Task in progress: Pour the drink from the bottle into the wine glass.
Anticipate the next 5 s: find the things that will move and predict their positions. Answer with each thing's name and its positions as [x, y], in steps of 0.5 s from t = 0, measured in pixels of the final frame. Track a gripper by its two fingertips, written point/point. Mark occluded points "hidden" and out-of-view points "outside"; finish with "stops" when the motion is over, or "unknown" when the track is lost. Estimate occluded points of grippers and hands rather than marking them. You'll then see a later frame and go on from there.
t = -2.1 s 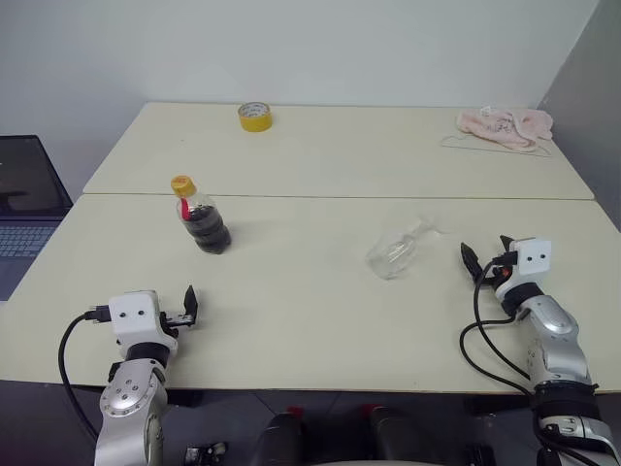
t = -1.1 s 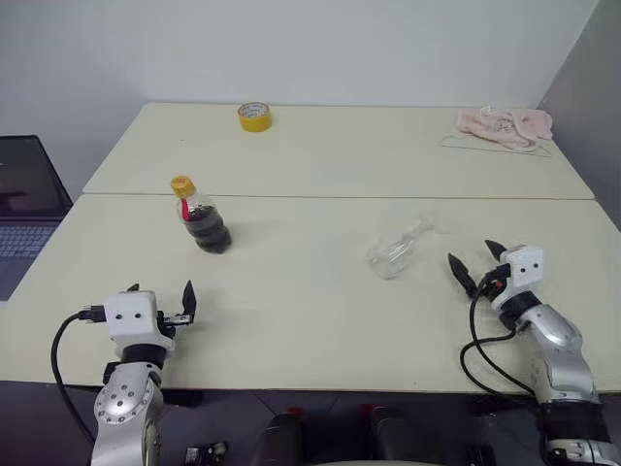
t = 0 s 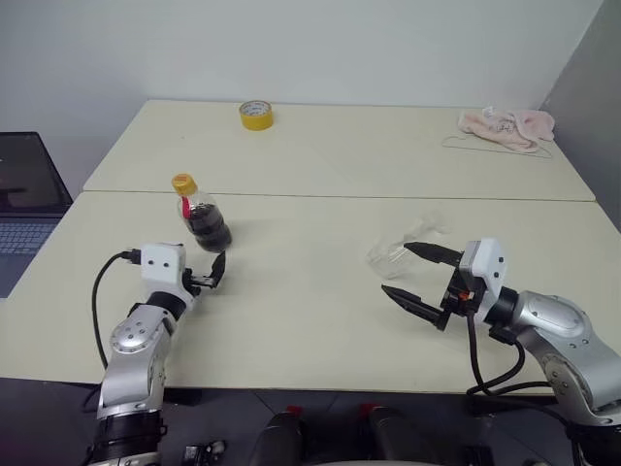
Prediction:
bottle of dark drink: [203, 219] [203, 219] [203, 219] [203, 219] [219, 224] [260, 235] [289, 241] [294, 243] [295, 243] [297, 253] [300, 265]
yellow bottle cap: [183, 185] [183, 185] [183, 185] [183, 186] [202, 193] [253, 205] [290, 210] [297, 212] [298, 212] [297, 220] [296, 230]
left gripper: [181, 244]/[225, 250] [182, 228]/[225, 237] [188, 215]/[232, 223] [192, 213]/[231, 221] [210, 220]/[240, 226] [249, 230]/[276, 240] [277, 236]/[303, 248] [284, 238]/[309, 250] [285, 239]/[310, 250] [292, 246]/[315, 260] [301, 254]/[321, 272]
right gripper: [380, 285]/[403, 245] [369, 287]/[390, 243] [354, 289]/[372, 242] [345, 290]/[361, 241] [343, 277]/[362, 231] [331, 247]/[357, 209] [303, 225]/[334, 195] [288, 221]/[314, 196] [286, 216]/[300, 201] [284, 223]/[296, 200] [280, 232]/[291, 200]

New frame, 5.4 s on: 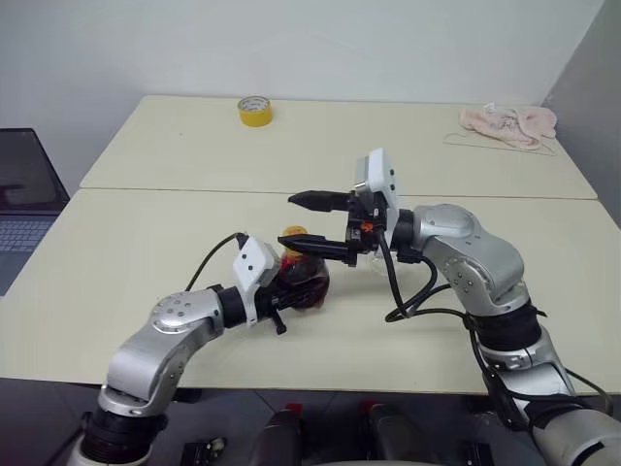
bottle of dark drink: [303, 275] [293, 250] [288, 240] [289, 240] [285, 250] [279, 265] [279, 264] [285, 234] [281, 247] [278, 252] [278, 252]
yellow bottle cap: [295, 238] [297, 223] [298, 218] [300, 218] [297, 227] [289, 237] [285, 234] [282, 201] [277, 214] [272, 221] [273, 221]
left gripper: [308, 261]/[325, 282] [287, 241]/[309, 255] [279, 233]/[303, 245] [280, 233]/[303, 244] [280, 240]/[302, 255] [280, 252]/[299, 269] [278, 249]/[298, 266] [274, 228]/[301, 238] [269, 238]/[296, 248] [268, 245]/[294, 255] [268, 245]/[294, 255]
right gripper: [278, 239]/[287, 199] [285, 224]/[311, 196] [282, 222]/[315, 200] [286, 220]/[309, 203] [285, 229]/[296, 212] [283, 248]/[292, 217] [294, 256]/[308, 203] [276, 225]/[307, 193] [267, 218]/[299, 186] [260, 228]/[291, 192] [263, 226]/[294, 190]

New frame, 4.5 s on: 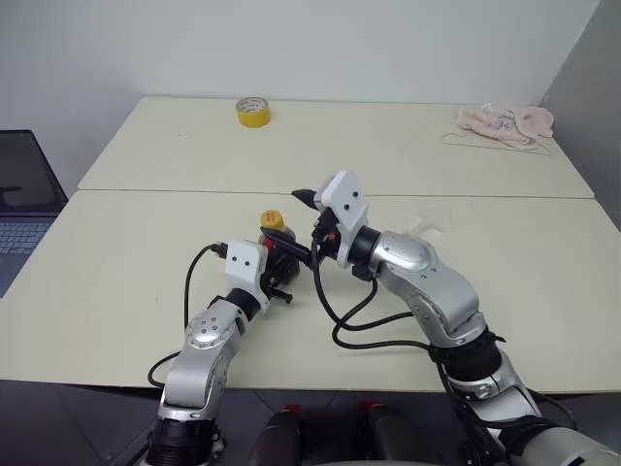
right gripper: [260, 228]/[291, 192] [263, 226]/[294, 190] [278, 228]/[306, 192] [269, 230]/[296, 193] [260, 232]/[286, 193] [272, 227]/[300, 192] [291, 223]/[319, 191] [295, 232]/[321, 199] [265, 230]/[294, 197] [261, 227]/[277, 207] [260, 224]/[270, 203]

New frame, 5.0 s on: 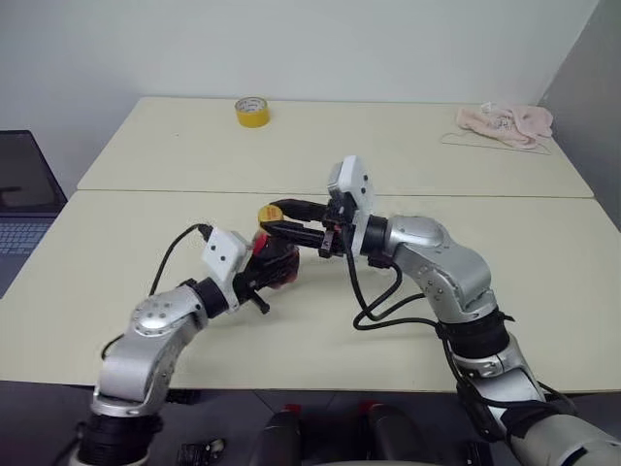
bottle of dark drink: [276, 254] [283, 267] [290, 271] [287, 266] [283, 261] [281, 259] [280, 260] [265, 257] [248, 249] [241, 242] [219, 231]
yellow bottle cap: [271, 217] [270, 219] [278, 229] [278, 228] [277, 226] [278, 225] hidden [353, 233] hidden [353, 233] hidden
left gripper: [274, 242]/[296, 257] [293, 258]/[310, 279] [297, 253]/[316, 272] [289, 250]/[310, 267] [280, 247]/[304, 263] [275, 246]/[300, 261] [273, 249]/[298, 263] [256, 249]/[282, 260] [237, 243]/[265, 252] [227, 238]/[256, 246] [206, 227]/[235, 231]
right gripper: [260, 224]/[270, 203] [259, 221]/[267, 204] [268, 237]/[276, 213] [264, 234]/[276, 207] [261, 232]/[276, 202] [266, 229]/[283, 199] [284, 225]/[301, 197] [306, 252]/[325, 212] [317, 283]/[332, 236] [315, 292]/[330, 244] [285, 267]/[307, 220]

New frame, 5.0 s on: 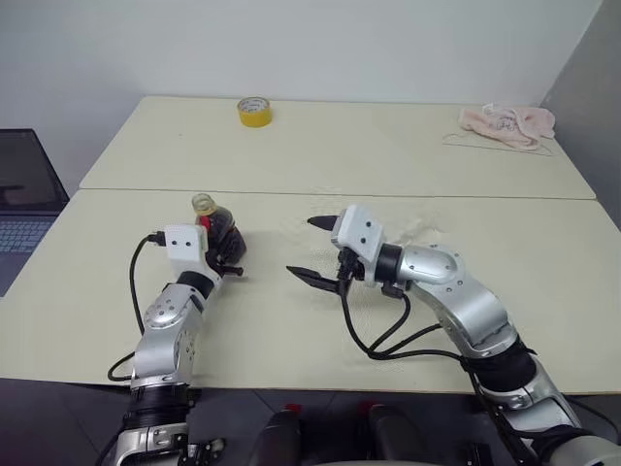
clear wine glass: [403, 247] [403, 247] [403, 247] [402, 246] [401, 246] [391, 239] [385, 234] [381, 233] [377, 231] [362, 227] [342, 228]
left gripper: [206, 227]/[235, 231] [195, 224]/[239, 232] [204, 249]/[247, 259] [246, 268]/[281, 288] [306, 267]/[330, 305] [310, 265]/[333, 303] [312, 264]/[335, 303] [314, 263]/[337, 302] [313, 260]/[337, 299] [301, 267]/[326, 302] [292, 273]/[318, 306]
right gripper: [285, 267]/[307, 220] [281, 271]/[302, 225] [307, 271]/[326, 226] [360, 272]/[376, 228] [422, 266]/[432, 225] [416, 254]/[423, 211] [406, 239]/[411, 197] [394, 231]/[395, 195] [389, 223]/[389, 208] [369, 236]/[375, 224] [338, 255]/[354, 240]

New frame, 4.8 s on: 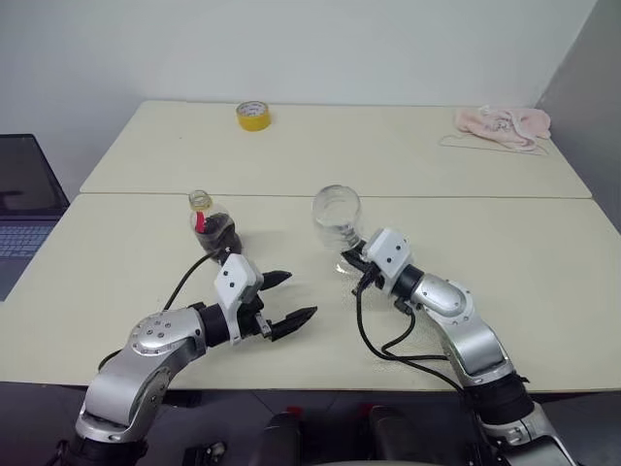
left gripper: [292, 274]/[318, 307] [292, 272]/[318, 305] [291, 271]/[318, 304] [291, 269]/[318, 302] [273, 274]/[304, 300] [230, 268]/[268, 283] [197, 254]/[239, 261] [190, 245]/[233, 251] [192, 239]/[236, 247] [197, 233]/[242, 241] [204, 227]/[239, 233]
right gripper: [342, 253]/[354, 242] [334, 256]/[354, 238] [326, 260]/[353, 235] [319, 262]/[353, 232] [337, 296]/[357, 257] [345, 310]/[358, 264] [345, 312]/[356, 263] [341, 314]/[351, 263] [348, 304]/[360, 252] [352, 295]/[365, 242] [350, 287]/[365, 235]

